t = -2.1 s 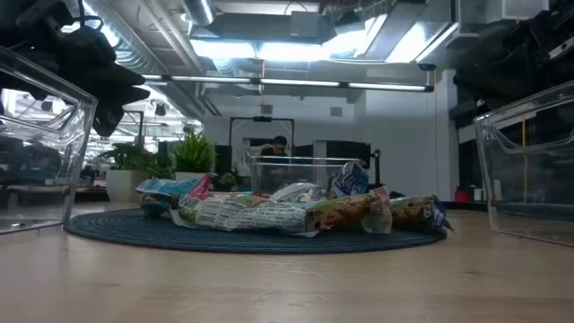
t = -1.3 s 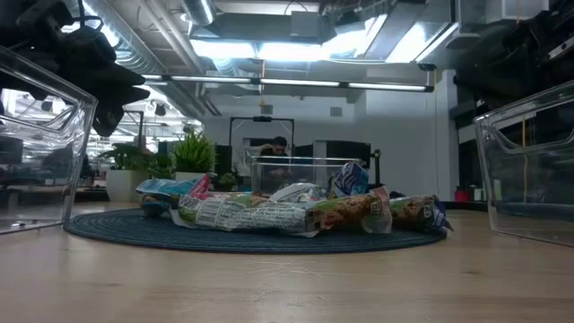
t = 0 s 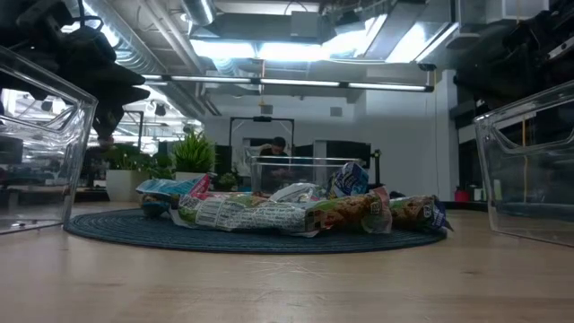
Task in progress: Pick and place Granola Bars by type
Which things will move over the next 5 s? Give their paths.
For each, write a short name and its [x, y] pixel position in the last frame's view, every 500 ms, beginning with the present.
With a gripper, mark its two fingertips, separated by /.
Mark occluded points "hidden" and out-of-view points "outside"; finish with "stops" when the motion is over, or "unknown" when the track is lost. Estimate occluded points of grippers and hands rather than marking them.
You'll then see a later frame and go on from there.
light blue and pink granola bar: [173, 188] [173, 188] [173, 188] [173, 188] [173, 188] [173, 188] [173, 188] [173, 188] [173, 188] [174, 187] [183, 165]
robot's left gripper: [148, 94]/[143, 83] [153, 94]/[148, 90] [156, 95]/[153, 90] [161, 44]/[159, 37] [165, 1]/outside [181, 32]/[177, 27] [182, 95]/[172, 89] [178, 138]/[154, 130] [172, 174]/[145, 166] [165, 204]/[140, 198] [150, 188]/[146, 186]
robot's right gripper: [456, 78]/[454, 80] [456, 78]/[454, 80] [456, 72]/[454, 74] [454, 28]/[452, 30] outside outside outside [432, 1]/[430, 4] stops

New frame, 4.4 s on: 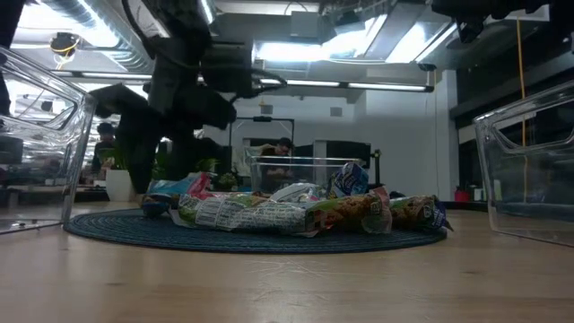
light blue and pink granola bar: [174, 188] [174, 185] [220, 88] [264, 46] hidden [313, 22] [313, 61] [312, 118] [300, 155] [298, 171] [297, 189]
robot's left gripper: [167, 201]/[141, 194] [152, 199]/[144, 197] [202, 110]/[201, 109] [251, 67]/[250, 67] [278, 19]/[278, 19] [303, 34]/[304, 34] [304, 87]/[304, 86] [299, 128]/[299, 128] [283, 165]/[283, 165] [284, 178]/[285, 178] [282, 181]/[284, 181]

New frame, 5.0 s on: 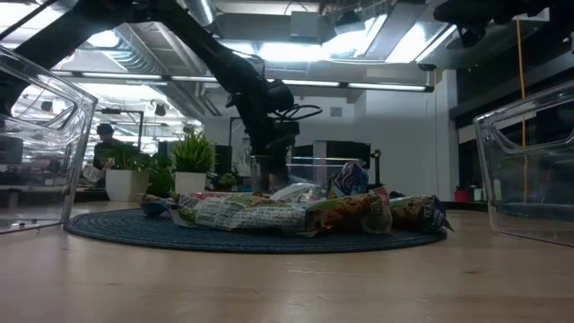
blue granola bar: [194, 206] [194, 206] [194, 206] [194, 206] [194, 206] [194, 206] [194, 206] [194, 206] [194, 205] [195, 191] hidden
robot's left gripper: [282, 180]/[285, 180] [301, 153]/[306, 152] [293, 121]/[296, 117] [224, 111]/[220, 102] [184, 89]/[176, 76] [192, 122]/[181, 115] [214, 170]/[197, 164] [224, 202]/[208, 200] [226, 210]/[212, 210] [221, 211]/[216, 211] [240, 148]/[237, 148]

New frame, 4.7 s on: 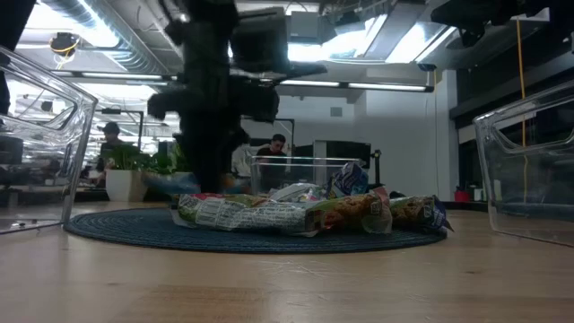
blue granola bar: [196, 184] hidden hidden hidden hidden [4, 22] hidden hidden hidden hidden hidden
robot's left gripper: [214, 195]/[210, 195] [251, 133]/[249, 132] [243, 74]/[243, 73] outside outside outside outside outside outside outside [54, 61]/[22, 51]
robot's right gripper: [432, 16]/[430, 19] [432, 17]/[430, 19] [429, 9]/[428, 11] [427, 3]/[426, 5] [431, 20]/[430, 22] [431, 20]/[430, 23] [432, 21]/[430, 23] [434, 27]/[433, 30] stops

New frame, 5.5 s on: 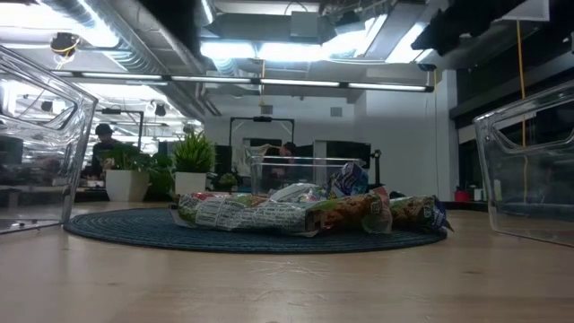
silver-white granola bar: [295, 196] [295, 196] [295, 196] [295, 196] [293, 196] [284, 148] [270, 68] [259, 4] hidden hidden hidden
robot's left gripper: [204, 61]/[201, 59] [288, 85]/[296, 77] [293, 160]/[303, 156] [286, 183]/[299, 181] [282, 201]/[295, 199] [283, 204]/[291, 203] [301, 146]/[301, 145] outside outside outside outside
robot's right gripper: [417, 43]/[411, 50] [425, 47]/[422, 50] [448, 42]/[444, 45] [449, 41]/[445, 44] [451, 44]/[447, 47] [452, 44]/[447, 47] [452, 44]/[447, 47] [447, 39]/[442, 42] [446, 38]/[441, 40] [445, 38]/[441, 40] [443, 34]/[438, 37]

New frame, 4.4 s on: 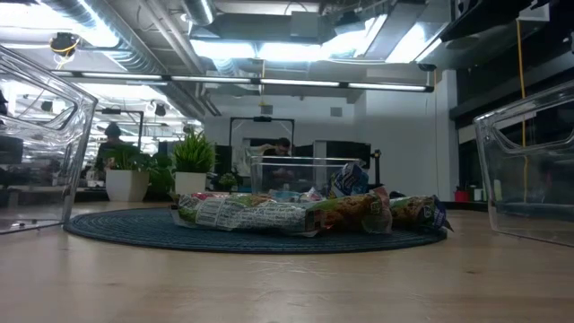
silver-white granola bar: hidden hidden hidden hidden [112, 2] hidden hidden hidden [6, 167] [12, 181] [11, 200]
robot's right gripper: [446, 38]/[441, 40] [443, 34]/[439, 37] [439, 32]/[434, 34] [434, 37]/[431, 38] [434, 36]/[431, 38] [435, 37]/[431, 38] [433, 35]/[429, 36] [429, 40]/[425, 41] stops

